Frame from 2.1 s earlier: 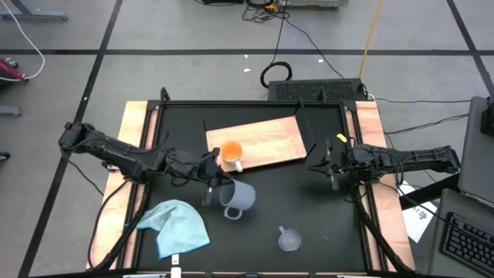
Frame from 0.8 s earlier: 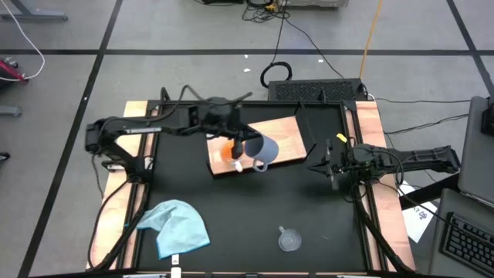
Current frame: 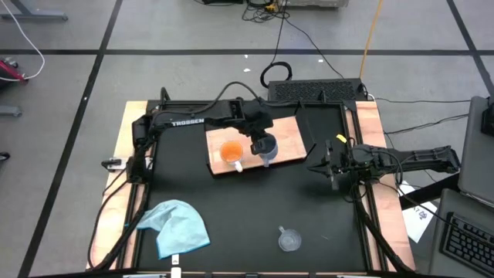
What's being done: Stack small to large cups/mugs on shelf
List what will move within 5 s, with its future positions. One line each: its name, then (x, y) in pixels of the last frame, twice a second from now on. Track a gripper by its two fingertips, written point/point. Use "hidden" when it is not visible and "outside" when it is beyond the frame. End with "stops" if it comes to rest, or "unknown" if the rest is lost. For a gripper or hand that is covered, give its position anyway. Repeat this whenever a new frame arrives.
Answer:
left gripper: (265, 140)/(265, 137) (260, 140)/(260, 137) (257, 142)/(257, 139) (257, 143)/(257, 140) (257, 144)/(256, 139) (257, 145)/(255, 137) (256, 144)/(254, 136) (251, 141)/(249, 133) (240, 140)/(240, 132) (226, 141)/(226, 133) (207, 138)/(207, 131)

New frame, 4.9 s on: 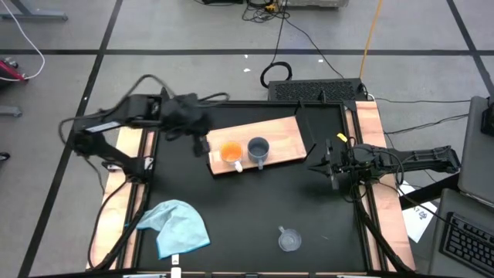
left gripper: (209, 140)/(209, 133) (206, 141)/(206, 137) (211, 159)/(211, 157) (209, 169)/(209, 167) (207, 176)/(207, 174) stops
right gripper: (307, 169)/(307, 168) (306, 169)/(306, 168) (305, 170)/(305, 168) (305, 169)/(305, 167) (305, 168)/(305, 167) (304, 168)/(304, 166) (305, 166)/(305, 165) (306, 169)/(306, 168) (302, 179)/(301, 175) (298, 191)/(295, 184) (297, 206)/(292, 198)

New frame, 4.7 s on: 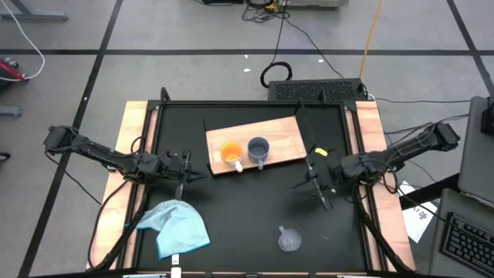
small clear cup: (289, 239) (289, 239) (289, 239) (289, 239) (289, 239) (290, 239) (291, 237) (293, 228) (292, 218) (290, 210) (290, 212)
right gripper: (296, 195)/(293, 188) (297, 213)/(291, 205) (299, 231)/(290, 222) (297, 239)/(287, 230) (293, 240)/(283, 230) (290, 241)/(280, 231) (288, 238)/(279, 230) (290, 230)/(283, 223) (289, 220)/(283, 214) (287, 211)/(281, 206) (288, 213)/(281, 208)

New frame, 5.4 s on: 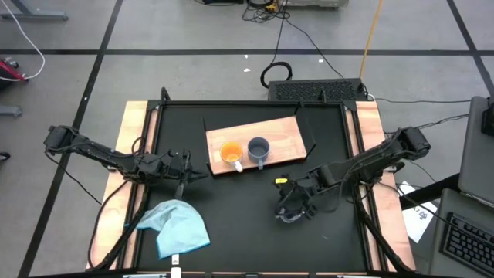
right gripper: (289, 213)/(278, 207) (290, 212)/(283, 201) (291, 214)/(284, 202) (292, 215)/(286, 203) stops

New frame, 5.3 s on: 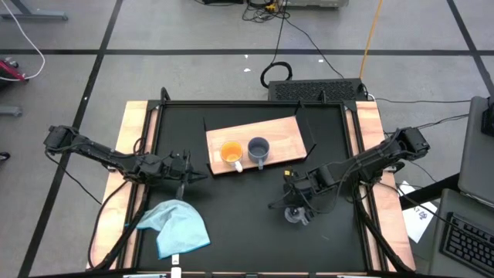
small clear cup: (295, 213) (294, 213) (294, 212) (293, 212) (293, 212) (293, 213) (293, 213) (290, 205) (285, 196) (282, 192) (287, 179)
right gripper: (293, 211)/(289, 205) (293, 212)/(289, 204) (292, 213)/(289, 203) (292, 213)/(289, 203) (291, 212)/(289, 203) (291, 212)/(289, 205) (291, 209)/(289, 205) (289, 200)/(287, 196) (284, 189)/(283, 185) (281, 183)/(280, 180) (288, 168)/(288, 165)

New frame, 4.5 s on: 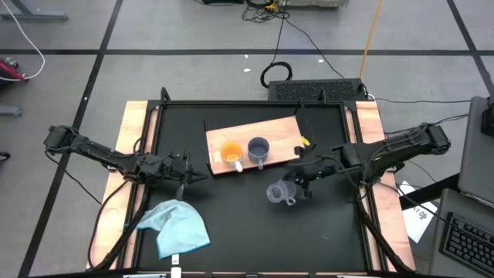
small clear cup: (282, 192) (287, 179) (291, 166) (289, 154) (287, 150) (286, 148) stops
right gripper: (281, 183)/(280, 180) (288, 168)/(288, 165) (293, 154)/(293, 151) (289, 145)/(289, 142) (288, 143)/(288, 139) (287, 142)/(287, 138) (285, 141)/(286, 137) stops

